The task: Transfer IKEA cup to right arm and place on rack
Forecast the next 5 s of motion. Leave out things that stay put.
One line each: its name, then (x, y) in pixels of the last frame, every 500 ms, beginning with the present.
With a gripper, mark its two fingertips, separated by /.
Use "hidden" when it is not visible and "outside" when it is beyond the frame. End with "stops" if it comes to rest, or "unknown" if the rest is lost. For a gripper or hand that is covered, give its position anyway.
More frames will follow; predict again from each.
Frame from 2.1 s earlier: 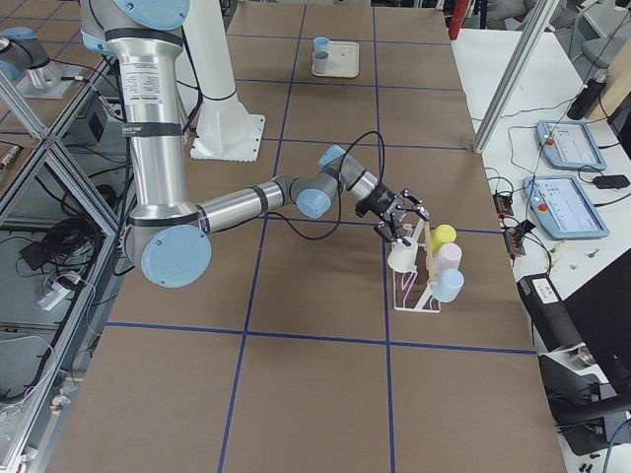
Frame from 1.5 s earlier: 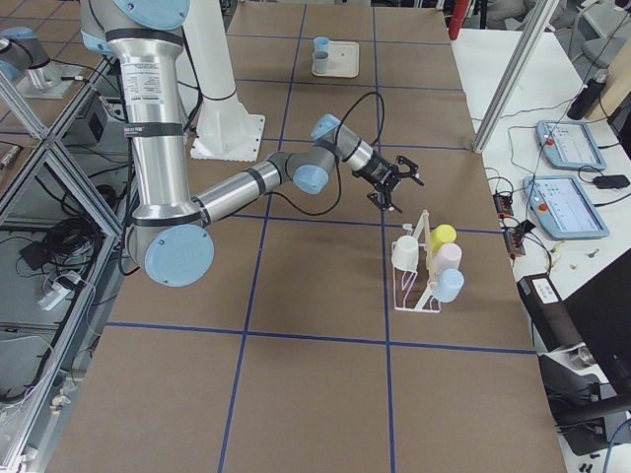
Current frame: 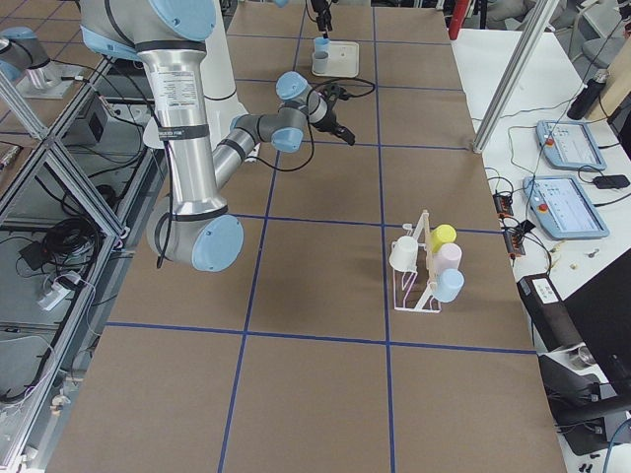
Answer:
light blue cup: (321, 47) (321, 47) (321, 47) (326, 38) (331, 25) (333, 29) (333, 45) (330, 68) (327, 79) (325, 85) (322, 89)
robot's left gripper: (331, 32)/(326, 39) (328, 38)/(324, 44) (326, 42)/(326, 42) (331, 35)/(331, 35) (334, 18)/(334, 19) (339, 19)/(339, 19) (336, 43)/(336, 43) (332, 68)/(332, 68) (329, 78)/(329, 78) (323, 86)/(323, 86) (320, 90)/(320, 90)
robot's right gripper: (334, 134)/(352, 143) (334, 134)/(351, 144) (333, 134)/(351, 144) (329, 125)/(347, 134) (325, 112)/(344, 121) (318, 110)/(337, 118) (311, 108)/(331, 116) (310, 103)/(330, 111) (310, 101)/(331, 107) stops

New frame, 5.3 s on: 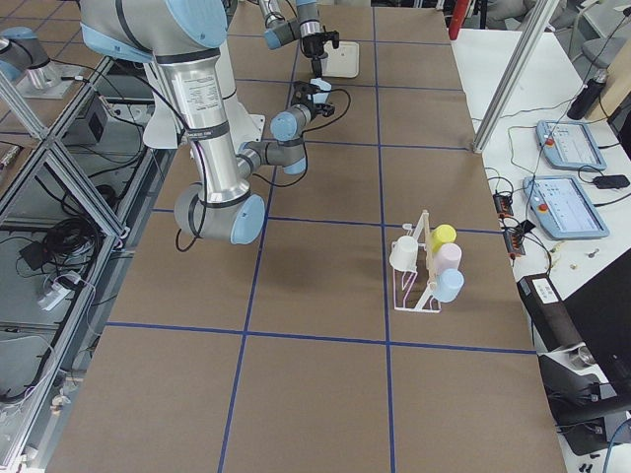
light blue cup: (320, 91) (320, 91) (320, 92) (322, 92) (324, 93) (332, 94) (345, 102) (359, 119) (373, 135) (391, 159) (400, 177)
robot's left gripper: (320, 91)/(320, 91) (320, 91)/(320, 91) (320, 92)/(320, 91) (320, 92)/(320, 92) (321, 91)/(321, 90) (330, 86)/(330, 81) (339, 66)/(338, 67) (344, 25)/(340, 32) outside/(341, 8) stops
robot's right gripper: (309, 98)/(330, 104) (308, 99)/(329, 104) (307, 98)/(329, 103) (310, 98)/(329, 102) (316, 101)/(331, 104) (321, 102)/(337, 105) (334, 107)/(350, 109) (355, 130)/(373, 127) (366, 144)/(386, 137) (389, 169)/(409, 156) (395, 187)/(414, 173)

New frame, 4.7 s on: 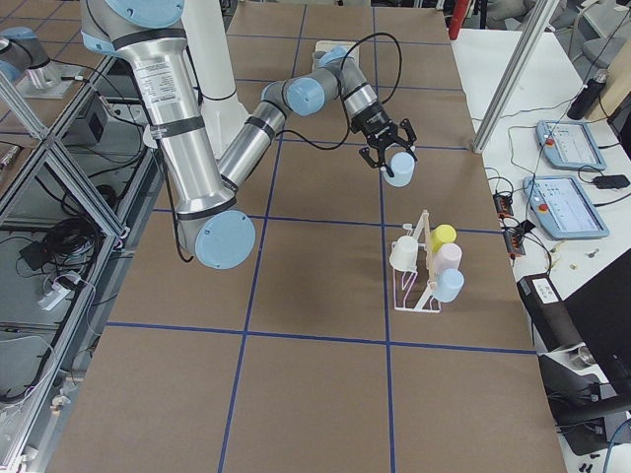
light blue cup: (399, 169) (400, 183) (401, 194) (404, 204) (406, 212) (405, 216) (404, 220) (404, 224) (405, 228) stops
robot's left gripper: outside/(341, 7) outside/(342, 7) outside/(342, 6) outside/(342, 6) outside/(342, 6) outside/(342, 6) outside/(342, 6) outside/(342, 7) outside/(343, 7) (351, 6)/(346, 14) (339, 34)/(335, 40)
robot's right gripper: (394, 178)/(414, 164) (395, 192)/(413, 178) (397, 200)/(415, 186) (402, 214)/(419, 199) (401, 219)/(419, 205) (400, 222)/(418, 208) (400, 227)/(418, 214) (398, 230)/(417, 216) (399, 216)/(421, 198) (385, 186)/(410, 169) (356, 150)/(381, 146)

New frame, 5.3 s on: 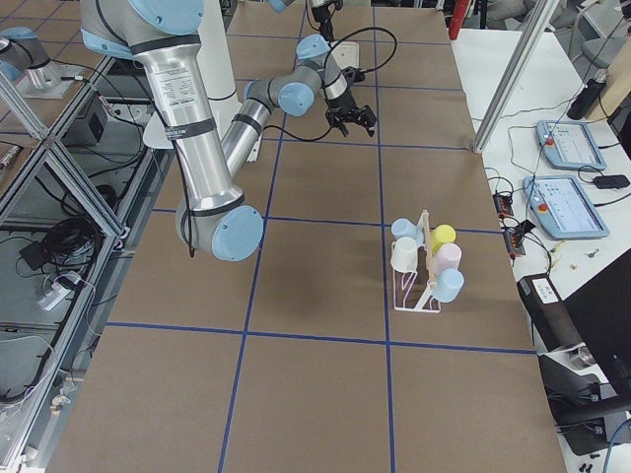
grey cup: hidden hidden hidden (319, 62) (323, 50) (326, 41) (325, 56) (324, 72) (319, 82) (317, 87) (316, 91)
robot's left gripper: (332, 44)/(329, 50) (328, 45)/(325, 52) (325, 52)/(323, 56) (324, 54)/(324, 54) (328, 39)/(328, 39) (330, 31)/(330, 31) (326, 47)/(326, 47) (326, 70)/(326, 70) (321, 81)/(321, 80) (314, 86)/(314, 85) (315, 89)/(315, 89)
robot's right gripper: (347, 135)/(371, 135) (344, 132)/(367, 133) (344, 133)/(367, 134) (340, 132)/(363, 133) (335, 121)/(357, 123) (323, 116)/(345, 119) (312, 111)/(334, 115) (306, 107)/(328, 110) (304, 104)/(326, 108) stops

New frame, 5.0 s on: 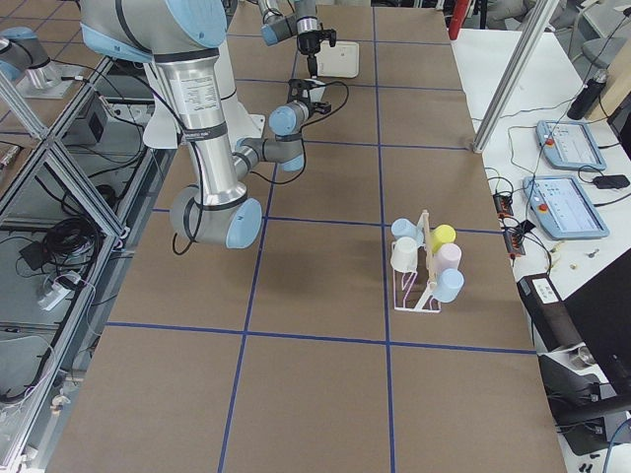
grey cup: (315, 91) (316, 92) (316, 93) (325, 99) (341, 110) (357, 121) (367, 160) (378, 199) (388, 239) (401, 251) (414, 262)
robot's left gripper: (315, 89)/(315, 89) (315, 90)/(315, 90) (315, 90)/(315, 90) (318, 88)/(318, 83) (328, 75)/(328, 74) (337, 40)/(333, 45) (345, 7)/(339, 17) stops
robot's right gripper: (304, 100)/(326, 104) (304, 100)/(326, 104) (307, 103)/(323, 105) (308, 105)/(323, 108) (327, 117)/(342, 119) (348, 134)/(364, 132) (365, 169)/(383, 161) (375, 217)/(394, 205) (387, 254)/(406, 239) (408, 272)/(423, 254) (419, 277)/(434, 258)

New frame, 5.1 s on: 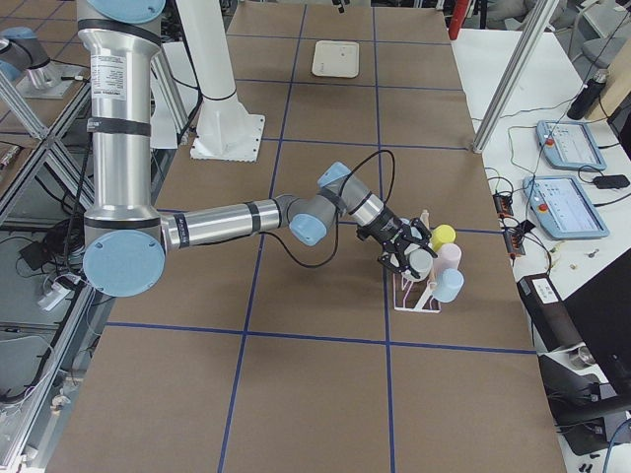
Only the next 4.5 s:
grey cup: (417, 265) (415, 268) (413, 270) (410, 273) (409, 275) stops
robot's left gripper: (348, 5)/(342, 14) (348, 6)/(342, 14) (348, 6)/(342, 14) (348, 6)/(342, 14) (348, 6)/(343, 14) (349, 6)/(343, 14) (350, 4)/(343, 13) (347, 1)/(337, 9) outside outside
robot's right gripper: (420, 277)/(435, 259) (418, 277)/(433, 259) (415, 280)/(430, 262) (413, 283)/(427, 266) (406, 284)/(426, 260) (413, 271)/(431, 246) (415, 263)/(437, 238) (404, 284)/(435, 270) (388, 325)/(426, 330) (336, 347)/(352, 382)

